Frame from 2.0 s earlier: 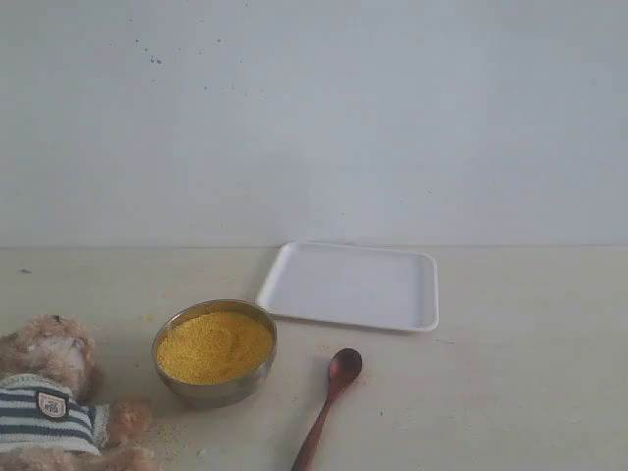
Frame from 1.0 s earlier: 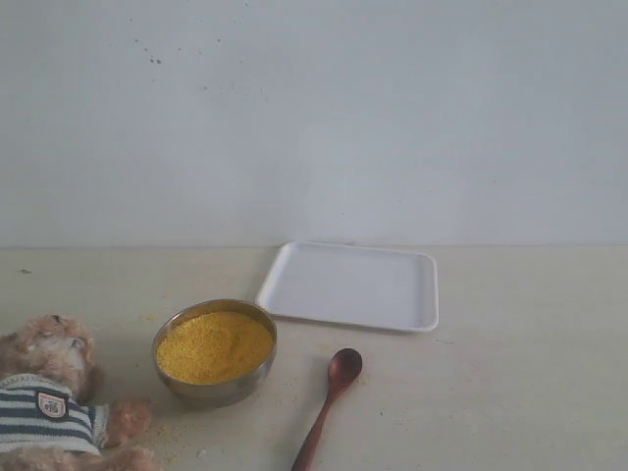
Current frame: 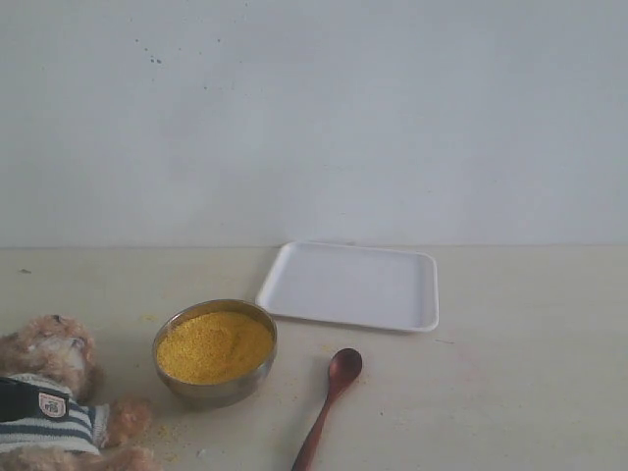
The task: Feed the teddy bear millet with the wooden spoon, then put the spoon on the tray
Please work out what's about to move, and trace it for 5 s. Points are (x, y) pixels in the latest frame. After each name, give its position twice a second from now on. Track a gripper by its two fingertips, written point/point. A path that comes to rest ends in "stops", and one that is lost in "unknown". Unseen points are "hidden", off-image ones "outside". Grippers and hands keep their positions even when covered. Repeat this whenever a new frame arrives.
teddy bear in striped sweater: (57, 407) (56, 407) (56, 407) (56, 379) (56, 332) (55, 284) (68, 268) (72, 267) (72, 271) stops
robot's left gripper: outside/(41, 402) outside/(47, 424) outside/(10, 400) (11, 460)/(78, 416) (55, 432)/(75, 419) (19, 329)/(33, 311) (57, 305)/(65, 288) (56, 300)/(64, 282) (58, 308)/(65, 290) (57, 305)/(65, 290) (58, 313)/(67, 299)

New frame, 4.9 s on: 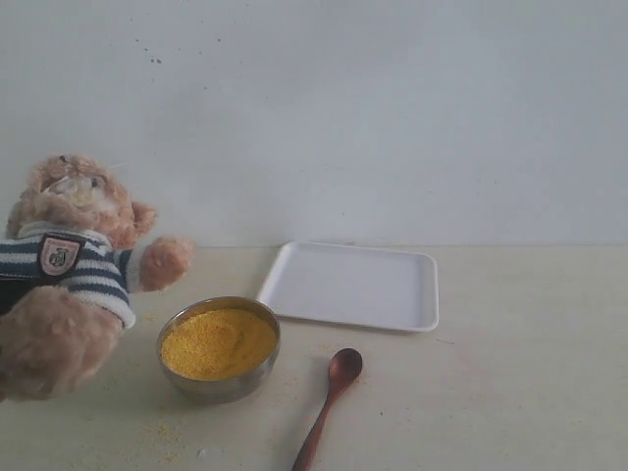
teddy bear in striped sweater: (71, 273) (69, 275) (68, 275) (67, 271) (68, 274) (69, 274) (69, 273) (70, 271) (67, 271) (55, 287) (49, 301)
dark wooden spoon: (328, 404) (328, 404) (328, 404) hidden (328, 404) hidden (349, 387) (417, 332) (432, 312) (319, 295) (245, 297)
robot's left gripper: (57, 307)/(66, 292) (55, 312)/(65, 298) (53, 307)/(63, 293) (51, 305)/(62, 290) (53, 310)/(63, 295) (54, 308)/(64, 293) (54, 308)/(64, 293) (56, 305)/(65, 290) (55, 304)/(64, 288) (26, 322)/(41, 305) (15, 330)/(32, 313)
robot's right gripper: outside (404, 422)/(404, 421) (306, 415)/(307, 415) (251, 416)/(305, 390) (257, 430)/(308, 405) (278, 452)/(327, 428) (301, 446)/(310, 443) (429, 381)/(438, 381) (486, 311)/(493, 313) (371, 335)/(379, 332) (265, 364)/(273, 360)

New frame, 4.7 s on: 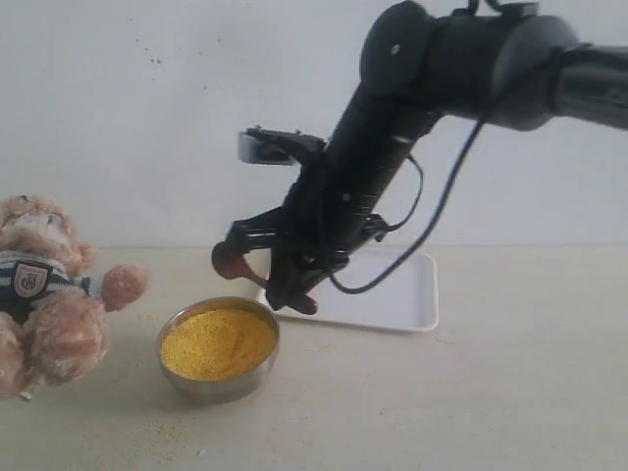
teddy bear in striped sweater: (49, 298) (49, 302) (48, 307) (48, 310) (48, 310) (48, 310) (48, 310) (50, 316) (52, 324) (54, 332) (54, 334)
dark wooden spoon: (257, 277) (237, 310) (216, 343) (203, 365) (217, 345) (226, 351) (208, 342) (221, 315) (235, 320) (234, 344) (205, 346)
robot's left gripper: (18, 327)/(35, 310) (15, 330)/(32, 313) (16, 329)/(32, 312) (17, 341)/(34, 323) (17, 341)/(34, 323) (17, 341)/(34, 323) (17, 341)/(34, 323) (18, 342)/(35, 324) (26, 363)/(43, 347) stops
robot's right gripper: (269, 305)/(278, 303) (255, 377)/(263, 374) (232, 390)/(241, 387) (217, 386)/(226, 384) (218, 367)/(226, 368) (218, 376)/(226, 377) (205, 367)/(214, 369) (226, 338)/(233, 341) (238, 312)/(244, 316) (241, 378)/(249, 378) (212, 375)/(220, 375)

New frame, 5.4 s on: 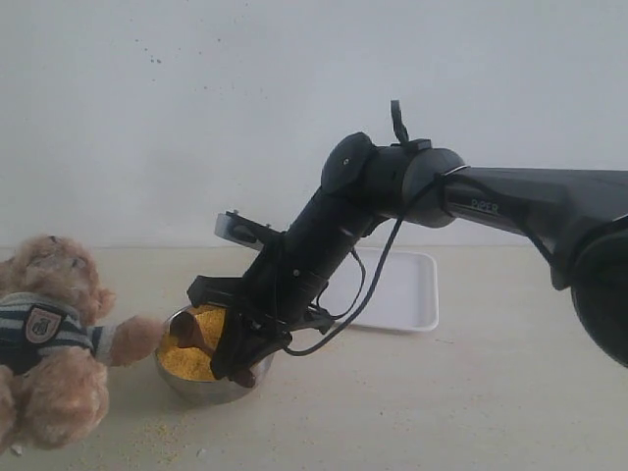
teddy bear in striped sweater: (54, 345) (57, 375) (58, 377) (60, 379) (61, 381) (68, 380) (74, 379) (77, 376) (78, 373) (78, 373) (66, 361)
dark wooden spoon: (206, 346) (203, 351) (205, 339) (206, 327) (208, 315) (183, 309) (159, 302) (148, 324) (155, 333) (177, 303) (225, 292)
robot's left gripper: (23, 372)/(41, 357) (24, 408)/(43, 397) (24, 419)/(44, 409) (24, 419)/(44, 409) (26, 419)/(45, 408) (41, 435)/(58, 416) (58, 422)/(71, 402) (64, 408)/(76, 389) (64, 407)/(76, 388) (63, 406)/(75, 388) (48, 389)/(63, 370)
robot's right gripper: (213, 375)/(221, 376) (208, 379)/(216, 380) (199, 376)/(207, 378) (209, 356)/(217, 359) (210, 340)/(216, 343) (222, 274)/(228, 279) (151, 272)/(159, 276) (155, 370)/(164, 368) (180, 365)/(188, 360) (200, 347)/(207, 342) (274, 291)/(282, 289)

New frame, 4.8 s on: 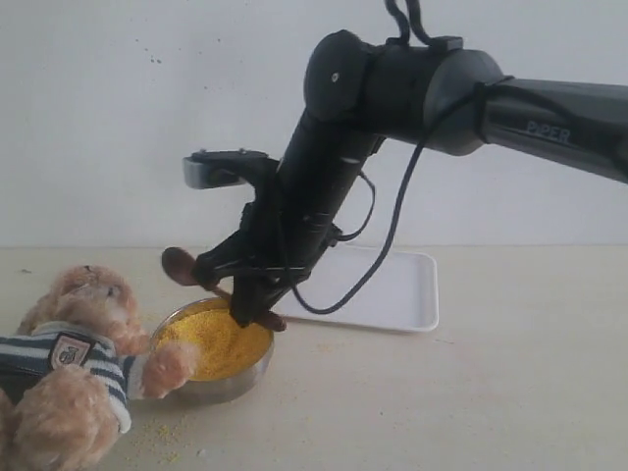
teddy bear in striped sweater: (75, 373) (52, 343) (54, 336) (57, 329) (58, 325) (59, 324) (60, 323) (64, 326) (67, 329) (72, 346) (80, 375)
dark wooden spoon: (214, 287) (241, 301) (223, 329) (205, 356) (197, 360) (194, 350) (195, 341) (206, 317) (217, 292) (226, 285) (205, 259)
robot's left gripper: (56, 408)/(69, 390) (23, 373)/(40, 356) (35, 357)/(50, 339) (37, 356)/(51, 338) (37, 356)/(52, 339) (41, 354)/(55, 337) (45, 346)/(58, 330) (31, 316)/(41, 304) outside (66, 373)/(76, 358) (70, 409)/(80, 389)
robot's right gripper: (236, 322)/(243, 319) (250, 325)/(258, 325) (245, 379)/(253, 377) (206, 396)/(214, 396) (214, 376)/(222, 377) (196, 382)/(203, 384) (207, 361)/(214, 364) (227, 336)/(233, 339) (237, 349)/(243, 353) (230, 315)/(237, 319) (212, 288)/(218, 293)

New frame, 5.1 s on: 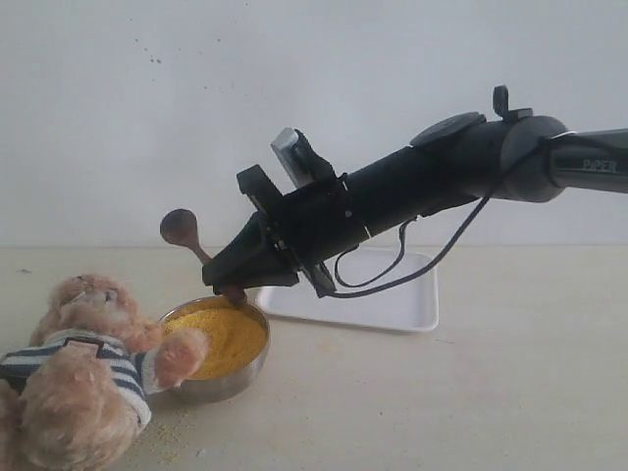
teddy bear in striped sweater: (82, 381) (81, 383) (81, 383) (78, 368) (70, 338) (62, 312) (60, 302) (58, 292) stops
dark wooden spoon: (199, 251) (129, 286) (143, 302) (231, 300) (275, 295) (213, 309) (206, 335) (198, 360) (208, 347) (223, 336) (234, 323)
robot's left gripper: (76, 415)/(85, 393) (81, 413)/(89, 390) (82, 413)/(89, 391) (80, 405)/(88, 383) (53, 363)/(60, 344) (49, 341)/(56, 323) (46, 327)/(53, 310) stops
robot's right gripper: (202, 278)/(208, 284) (141, 325)/(148, 328) (139, 357)/(147, 355) (295, 330)/(301, 327) (300, 344)/(307, 340) (234, 352)/(241, 348) (231, 383)/(239, 378) (210, 392)/(218, 388) (208, 371)/(216, 369) (229, 365)/(237, 363) (232, 339)/(241, 338)

